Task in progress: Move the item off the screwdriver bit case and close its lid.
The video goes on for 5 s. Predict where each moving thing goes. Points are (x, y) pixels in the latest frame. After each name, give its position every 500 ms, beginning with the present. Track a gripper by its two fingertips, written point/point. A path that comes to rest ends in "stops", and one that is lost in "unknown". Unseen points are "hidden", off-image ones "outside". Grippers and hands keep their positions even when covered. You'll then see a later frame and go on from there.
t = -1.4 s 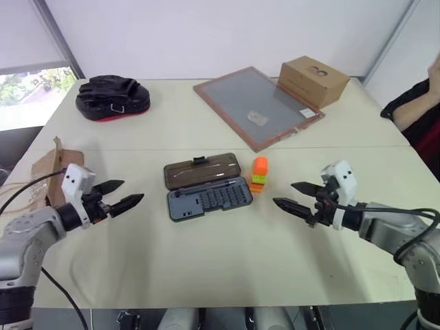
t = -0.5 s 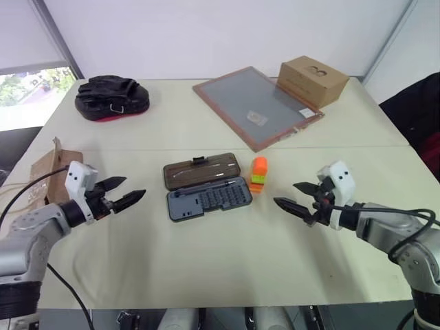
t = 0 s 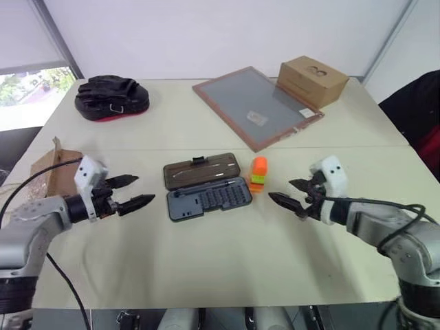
orange and green toy block stack: (258, 175) (256, 174) (254, 173) (252, 172) (256, 171) (256, 170) (314, 145) (325, 144) (337, 143) (343, 141) (343, 141)
left gripper: (139, 177)/(155, 195) (146, 179)/(162, 198) (153, 181)/(169, 201) (160, 184)/(177, 204) (159, 186)/(176, 206) (160, 186)/(176, 206) (164, 177)/(179, 199) (163, 178)/(179, 200) (163, 179)/(178, 201) (161, 178)/(176, 198) (158, 155)/(175, 173)
right gripper: (288, 181)/(268, 193) (277, 174)/(258, 189) (266, 167)/(248, 184) (252, 161)/(235, 181) (253, 159)/(241, 179) (250, 157)/(247, 175) (307, 144)/(305, 157) (326, 143)/(320, 159) (345, 143)/(334, 160) (368, 153)/(351, 171) (276, 166)/(261, 192)

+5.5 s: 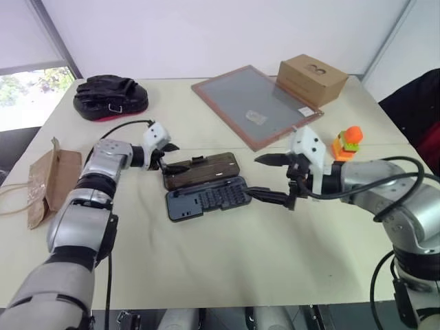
screwdriver bit case: (207, 187) (208, 186) (213, 199) (217, 211) (218, 217) stops
left gripper: (179, 148)/(190, 168) (181, 162)/(184, 166) (189, 169)/(192, 173) (198, 177)/(200, 180) (199, 182)/(201, 186) (193, 186)/(195, 193) (186, 190)/(190, 199) (182, 224)/(184, 228) (185, 234)/(186, 237) stops
right gripper: (254, 159)/(242, 190) (264, 164)/(249, 194) (266, 168)/(251, 198) (269, 173)/(253, 202) (270, 172)/(254, 198) (271, 165)/(253, 187) (271, 157)/(253, 177) (267, 159)/(250, 177) (258, 168)/(245, 189) (247, 180)/(242, 187) (244, 179)/(243, 183)

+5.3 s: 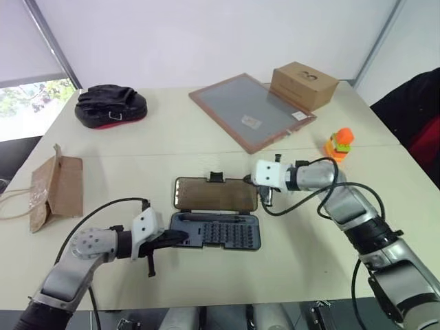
screwdriver bit case: (215, 214) (217, 208) (218, 204) (217, 203) (218, 206) (218, 213) (218, 223) stops
left gripper: (188, 234)/(189, 237) (193, 228)/(195, 231) (193, 195)/(193, 198) (192, 167)/(190, 170) (194, 172)/(193, 175) (195, 190)/(191, 195) (195, 219)/(193, 223) (195, 198)/(193, 201) (206, 185)/(204, 187) (227, 196)/(225, 199) (229, 201)/(227, 204)
right gripper: (244, 177)/(243, 180) (246, 172)/(245, 174) (247, 169)/(246, 172) (247, 165)/(245, 173) (251, 145)/(244, 175) (271, 115)/(255, 140) (279, 125)/(260, 140) (263, 152)/(251, 164) (232, 195)/(230, 199) (212, 233)/(211, 237) (213, 240)/(213, 244)

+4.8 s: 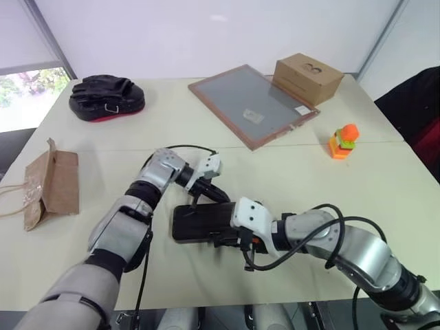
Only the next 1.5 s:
left gripper: (230, 201)/(228, 204) (226, 202)/(224, 205) (222, 203)/(220, 205) (218, 204)/(215, 207)

